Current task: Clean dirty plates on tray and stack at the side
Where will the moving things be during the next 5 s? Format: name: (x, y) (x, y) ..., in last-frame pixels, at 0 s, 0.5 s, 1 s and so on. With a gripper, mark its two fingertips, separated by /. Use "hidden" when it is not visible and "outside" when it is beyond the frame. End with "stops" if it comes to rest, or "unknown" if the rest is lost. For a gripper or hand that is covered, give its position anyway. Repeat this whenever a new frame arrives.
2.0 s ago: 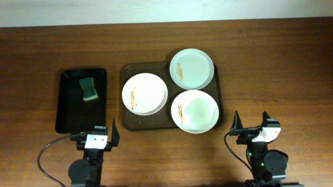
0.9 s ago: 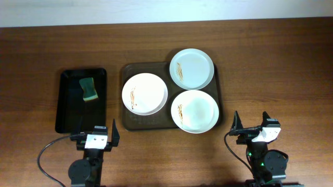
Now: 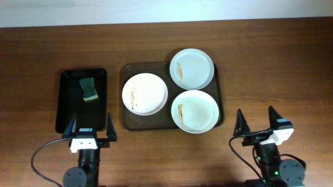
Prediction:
green and yellow sponge: (89, 89) (89, 89) (89, 89) (89, 89) (89, 89) (89, 90) (93, 90) (120, 85) (130, 88) (138, 93) (132, 100)
robot's left gripper: (77, 114)/(108, 114) (74, 82)/(106, 83) (96, 76)/(121, 76) (60, 88)/(83, 79) (67, 89)/(86, 82) (85, 86)/(92, 84) (89, 84)/(89, 84) (131, 87)/(131, 87) (132, 86)/(132, 86) (141, 90)/(141, 90) (130, 98)/(130, 98)
robot's right gripper: (239, 109)/(268, 107) (241, 92)/(271, 91) (211, 69)/(234, 70) (162, 83)/(175, 82) (167, 91)/(167, 91) (166, 91)/(166, 91) (166, 91)/(166, 91) (166, 90)/(166, 90) (165, 90)/(165, 90) (164, 90)/(164, 90) (162, 92)/(163, 92)

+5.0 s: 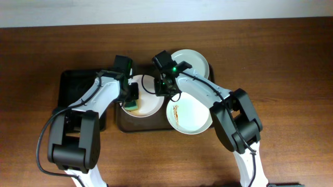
green and yellow sponge: (132, 100) (130, 87) (137, 90) (135, 96) (131, 95) (115, 73) (111, 68) (111, 69) (114, 73) (123, 82) (133, 93)
pale pink plate: (142, 96) (141, 91) (142, 92) (141, 96) (141, 97) (148, 91) (159, 86) (159, 75) (156, 73) (147, 86) (147, 85)
robot's left gripper: (130, 98)/(130, 98) (124, 83)/(124, 83) (138, 87)/(138, 87) (129, 97)/(129, 97) (141, 96)/(141, 96) (112, 64)/(112, 64) (111, 64)/(111, 64) (111, 65)/(111, 65) (111, 68)/(111, 68) (124, 77)/(124, 77) (133, 91)/(133, 91)
robot's right gripper: (162, 92)/(163, 92) (163, 91)/(163, 91) (163, 91)/(163, 91) (161, 92)/(161, 92) (159, 96)/(159, 96) (165, 93)/(165, 93) (181, 82)/(181, 82) (170, 73)/(170, 73) (167, 76)/(167, 76) (169, 85)/(169, 85) (168, 85)/(168, 85)

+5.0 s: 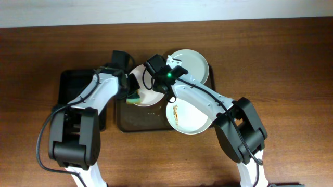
green and yellow sponge: (133, 93) (136, 91) (140, 87) (131, 86) (128, 80) (126, 72) (118, 65) (111, 70) (104, 75) (116, 79) (120, 82)
pale pink plate: (147, 85) (146, 85) (145, 86) (140, 84) (139, 86) (139, 89) (147, 92) (157, 85) (167, 78) (247, 79) (261, 86)
robot's left gripper: (133, 91)/(133, 91) (133, 90)/(133, 90) (140, 84)/(140, 84) (135, 90)/(135, 90) (127, 83)/(127, 83) (128, 67)/(128, 67) (110, 61)/(110, 61) (99, 67)/(99, 67) (100, 72)/(100, 72) (116, 73)/(116, 73) (119, 79)/(119, 79)
robot's right gripper: (168, 85)/(168, 85) (168, 86)/(168, 86) (167, 89)/(167, 89) (165, 91)/(165, 91) (161, 81)/(169, 83) (161, 91)/(161, 91) (174, 89)/(174, 89) (174, 71)/(174, 71) (176, 74)/(176, 74) (284, 80)/(285, 80) (264, 81)/(276, 92)

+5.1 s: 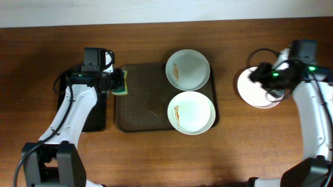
green and yellow sponge: (120, 82) (120, 82) (120, 82) (120, 83) (124, 93) (130, 107) (137, 96) (141, 88) (141, 91) (140, 93) (133, 86)
cream white plate: (191, 113) (191, 113) (170, 109) (152, 107) (147, 108) (145, 108) (147, 96) (148, 94) (147, 97) (144, 101) (153, 101)
robot's left gripper: (119, 79)/(119, 79) (119, 79)/(119, 79) (119, 79)/(119, 79) (119, 79)/(119, 79) (126, 83)/(126, 83) (135, 102)/(135, 102) (140, 93)/(140, 93) (142, 83)/(142, 83) (142, 77)/(142, 77) (146, 98)/(146, 98) (126, 70)/(126, 70)
robot's right gripper: (251, 77)/(264, 86) (208, 111)/(218, 113) (201, 112)/(202, 112) (166, 102)/(173, 103) (166, 105)/(167, 105) (167, 106)/(167, 106) (169, 103)/(169, 103) (169, 103)/(169, 103) (168, 101)/(168, 101) (166, 105)/(166, 105) (165, 105)/(166, 106)

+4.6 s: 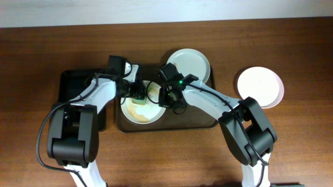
green and yellow sponge: (139, 94) (131, 84) (122, 74) (116, 74) (116, 74) (116, 74) (123, 75) (125, 75) (125, 75) (134, 80) (140, 85)
cream white plate: (143, 102) (156, 101) (170, 100) (168, 88) (217, 74) (257, 80) (261, 87) stops
pale blue plate: (188, 69) (188, 69) (188, 69) (188, 69) (188, 69) (188, 69) (188, 69) (175, 82) (162, 96) (153, 89) (151, 89)
robot's left gripper: (142, 92)/(142, 92) (126, 70)/(126, 70) (122, 70)/(122, 70) (115, 70)/(115, 70) (115, 70)/(115, 70) (115, 70)/(115, 70) (125, 71)/(125, 71) (125, 71)/(125, 71) (125, 71)/(125, 71) (132, 72)/(132, 72) (143, 79)/(143, 79)
robot's right gripper: (166, 104)/(166, 104) (163, 105)/(165, 106) (191, 98)/(192, 98) (183, 83)/(183, 83) (217, 77)/(217, 77) (275, 90)/(288, 100) (204, 75)/(212, 79) (184, 105)/(187, 105) (178, 90)/(187, 87) (172, 93)/(172, 93) (171, 93)/(171, 93)

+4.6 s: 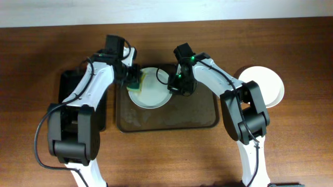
green and yellow sponge: (136, 81) (141, 86) (146, 92) (150, 91) (146, 97) (142, 83) (142, 86) (120, 66) (119, 66) (118, 68) (101, 73)
pale blue plate: (150, 88) (151, 89) (151, 90) (151, 87) (150, 94) (149, 91) (149, 91) (171, 84) (176, 72) (202, 76) (239, 83)
robot's left gripper: (136, 76)/(136, 76) (145, 76)/(145, 76) (143, 72)/(143, 72) (152, 90)/(152, 90) (148, 95)/(148, 95) (140, 81)/(140, 81) (146, 89)/(146, 89) (120, 62)/(120, 62) (119, 62)/(119, 62) (118, 63)/(118, 63) (116, 64)/(116, 64)
robot's right gripper: (171, 93)/(171, 93) (171, 93)/(171, 93) (172, 93)/(172, 93) (172, 93)/(172, 93) (172, 94)/(172, 94) (171, 93)/(171, 93) (171, 94)/(171, 94) (193, 80)/(193, 80) (188, 71)/(188, 71) (224, 77)/(224, 77) (280, 94)/(284, 97)

